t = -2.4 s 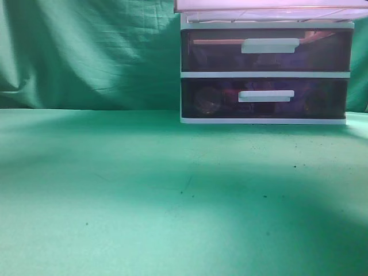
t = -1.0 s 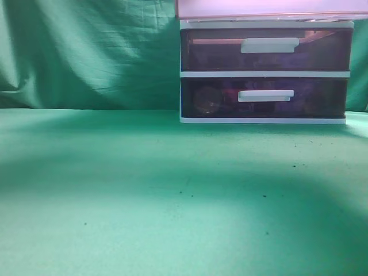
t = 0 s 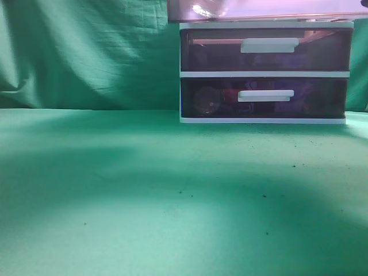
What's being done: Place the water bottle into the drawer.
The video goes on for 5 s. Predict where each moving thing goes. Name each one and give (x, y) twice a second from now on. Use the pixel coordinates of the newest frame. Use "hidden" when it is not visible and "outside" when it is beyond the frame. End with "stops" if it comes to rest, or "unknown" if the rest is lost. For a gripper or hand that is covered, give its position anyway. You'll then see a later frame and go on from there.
clear plastic water bottle: (206, 6) (229, 6) (265, 7) (278, 4) (272, 6) (267, 10) (265, 11) stops

